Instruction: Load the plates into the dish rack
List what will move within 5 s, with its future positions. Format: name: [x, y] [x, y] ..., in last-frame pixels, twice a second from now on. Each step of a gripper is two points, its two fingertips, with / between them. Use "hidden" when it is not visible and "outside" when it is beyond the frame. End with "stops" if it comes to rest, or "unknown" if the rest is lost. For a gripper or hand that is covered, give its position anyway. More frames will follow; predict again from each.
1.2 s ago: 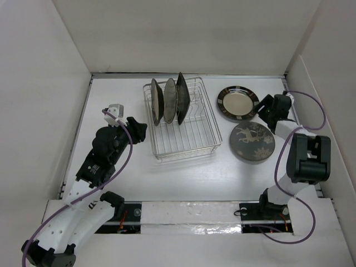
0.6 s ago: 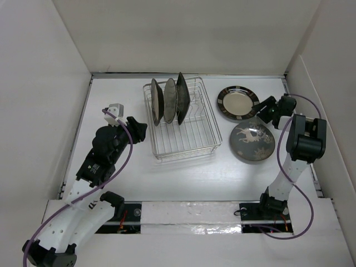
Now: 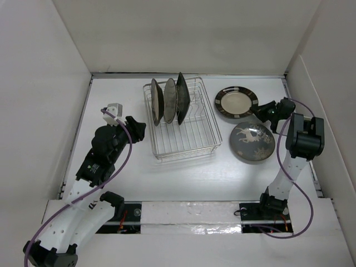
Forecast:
cream plate with dark patterned rim: [236, 102] [242, 86] [206, 83] [200, 90] [194, 95] stops
grey plate with deer design: [252, 141] [252, 141] [252, 141] [252, 141] [252, 141] [252, 141] [252, 141] [250, 139] [251, 129] [249, 105] [222, 72]
robot's right gripper: [252, 108]/[252, 108] [258, 76]/[258, 76] [220, 79]/[220, 79] [211, 84]/[211, 84] [203, 88]/[203, 88] [219, 80]/[224, 81] [274, 142]/[280, 151] [267, 148]/[271, 158] [265, 144]/[265, 144] [269, 95]/[269, 95] [239, 74]/[239, 74]

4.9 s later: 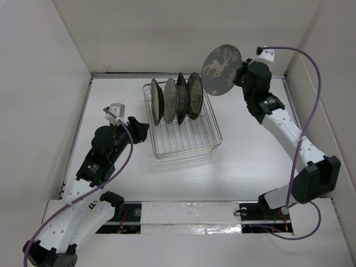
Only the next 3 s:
grey plate with deer design: [221, 70] [222, 79] [207, 87] [205, 89] [203, 92] [202, 95] [202, 96]
robot's right gripper: [241, 69]/[241, 69] [238, 75]/[238, 75] [219, 80]/[219, 80] [214, 79]/[214, 79] [212, 84]/[212, 84] [208, 83]/[212, 83] [227, 80]/[242, 84]

